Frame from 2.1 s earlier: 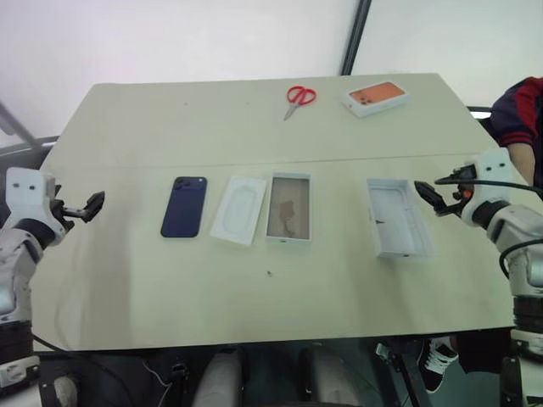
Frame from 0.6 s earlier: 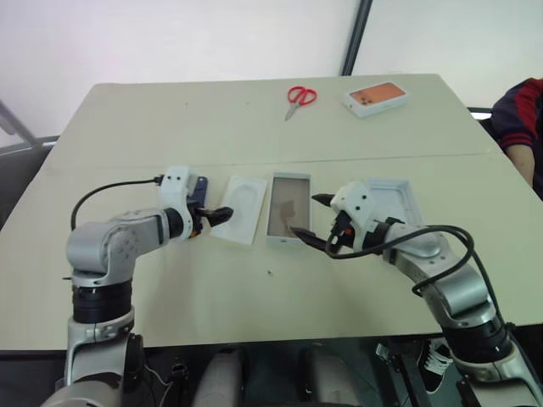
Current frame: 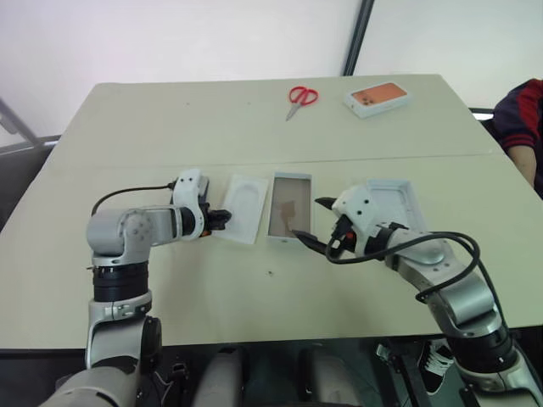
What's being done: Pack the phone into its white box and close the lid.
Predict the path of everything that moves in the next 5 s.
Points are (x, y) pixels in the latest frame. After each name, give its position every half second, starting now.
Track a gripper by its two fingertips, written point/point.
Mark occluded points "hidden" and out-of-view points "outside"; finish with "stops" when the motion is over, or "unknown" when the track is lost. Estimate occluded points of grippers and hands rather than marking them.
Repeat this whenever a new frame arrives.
white insert tray: (241, 209) (246, 194) (277, 175) (287, 203) stops
left gripper: (232, 215)/(226, 221) (234, 197)/(231, 204) (261, 179)/(258, 185) (271, 202)/(269, 208) (270, 203)/(267, 211) (254, 208)/(248, 209) (234, 244)/(215, 220) (240, 257)/(223, 229) stops
right gripper: (292, 230)/(314, 200) (297, 227)/(320, 197) (304, 224)/(326, 193) (310, 222)/(332, 192) (309, 219)/(329, 192) (301, 202)/(312, 188) (288, 196)/(291, 189) (284, 200)/(287, 195) (286, 216)/(288, 212) (287, 229)/(289, 225) (285, 221)/(287, 217)

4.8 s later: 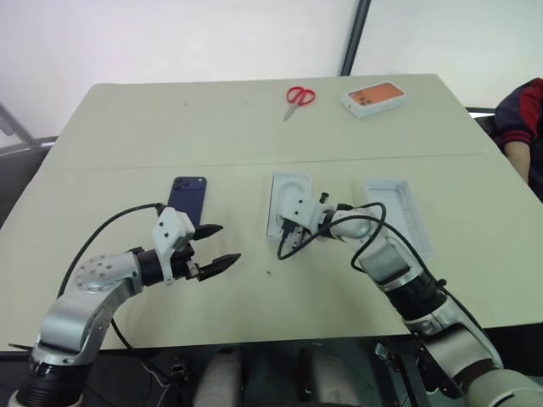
white insert tray: (288, 206) (288, 206) (288, 206) (288, 206) (288, 206) (288, 206) (288, 211) (286, 224) stops
white box base: (289, 209) (289, 209) (289, 209) (289, 209) (289, 209) (289, 209) (288, 214) (287, 227) stops
left gripper: (241, 254)/(224, 226) (242, 253)/(224, 226) (245, 254)/(227, 227) (244, 254)/(227, 228) (242, 253)/(223, 227) (236, 255)/(219, 228) (236, 258)/(220, 229) (231, 255)/(214, 228) (180, 214)/(150, 205) (169, 208)/(156, 212) (191, 215)/(179, 222)
right gripper: (284, 227)/(286, 223) (286, 212)/(288, 208) (296, 224)/(299, 221) (289, 219)/(292, 216) (283, 209)/(285, 206) (286, 247)/(291, 223) (290, 250)/(292, 241) (289, 276)/(288, 251) (254, 226)/(256, 213) (217, 221)/(219, 217) (203, 225)/(204, 222)

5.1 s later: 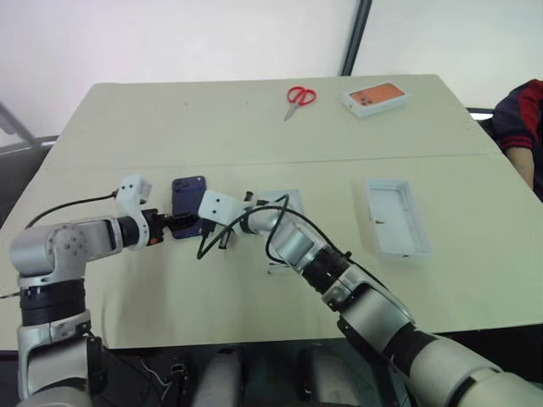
dark blue phone: (189, 207) (192, 205) (195, 202) (194, 202) (191, 198) (210, 196) (247, 205) (272, 218) (282, 226) stops
left gripper: (197, 217)/(183, 224) (202, 212)/(191, 220) (208, 207)/(198, 217) (209, 201)/(199, 213) (190, 202)/(185, 209) (206, 202)/(202, 207) (242, 212)/(239, 217) (269, 224)/(266, 229) (276, 236)/(272, 241) (261, 239)/(257, 243) (243, 228)/(236, 229)
right gripper: (202, 226)/(203, 222) (205, 226)/(205, 223) (207, 227)/(208, 223) (207, 231)/(208, 226) (208, 231)/(209, 227) (233, 213)/(235, 210) (281, 207)/(283, 204) (298, 205)/(300, 202) (300, 203)/(302, 201) (302, 203)/(304, 201) (309, 212)/(311, 209)

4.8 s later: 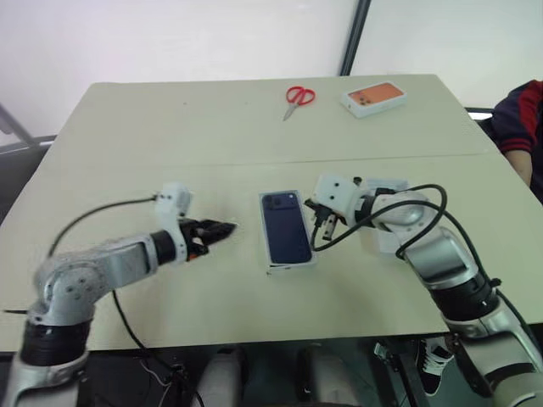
dark blue phone: (286, 228) (286, 228) (296, 227) (333, 232) (342, 234) stops
white box base: (287, 230) (287, 230) (296, 230) (333, 234) (343, 236) stops
white box lid with blue phone picture: (399, 219) (399, 219) (405, 220) (407, 221) (409, 222) (407, 221) (405, 220) (397, 194) (350, 146) (344, 183) (337, 221)
left gripper: (237, 225)/(227, 226) (252, 234)/(249, 234) (273, 237)/(271, 235) (312, 242)/(311, 241) (321, 244)/(319, 242) (319, 240)/(318, 238) (301, 241)/(299, 239) (281, 236)/(279, 234) (255, 212)/(253, 210) (286, 217)/(284, 216) (317, 223)/(315, 221)
right gripper: (304, 203)/(305, 201) (318, 224)/(319, 221) (319, 239)/(321, 236) (356, 244)/(356, 241) (365, 247)/(366, 244) (370, 243)/(379, 227) (373, 234)/(384, 220) (374, 209)/(380, 211) (335, 167)/(341, 170) (341, 173)/(347, 176) (346, 178)/(353, 182)

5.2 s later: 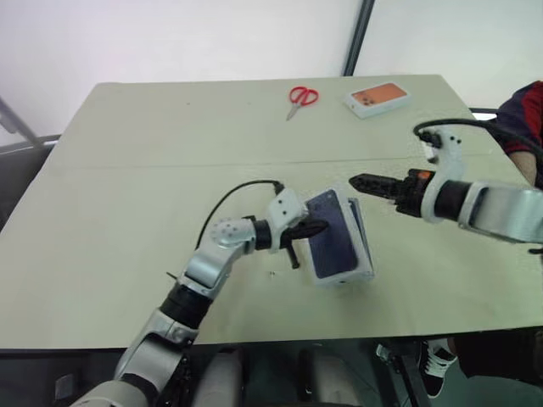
white box base: (343, 238) (343, 238) (343, 238) (343, 238) (343, 238) (345, 238) (349, 237) (349, 238) (351, 239) stops
white box lid with blue phone picture: (334, 236) (333, 240) (334, 239) (336, 237) (339, 234) (345, 233) (349, 234) (349, 235) (351, 237) (353, 237) (353, 241)
left gripper: (329, 225)/(327, 223) (286, 218)/(284, 217) (279, 230)/(278, 228) (295, 227)/(293, 226) (311, 225)/(309, 224) (316, 228)/(315, 226) (319, 228)/(317, 226) (320, 230)/(318, 228) (323, 229)/(321, 228) (324, 213)/(322, 211) (331, 218)/(329, 216)
right gripper: (349, 181)/(356, 185) (367, 210)/(370, 207) (367, 220)/(369, 217) (366, 227)/(367, 224) (365, 234)/(366, 231) (371, 230)/(372, 227) (374, 234)/(375, 230) (373, 235)/(375, 232) (375, 233)/(377, 230) (376, 237)/(377, 235) (367, 265)/(369, 261)

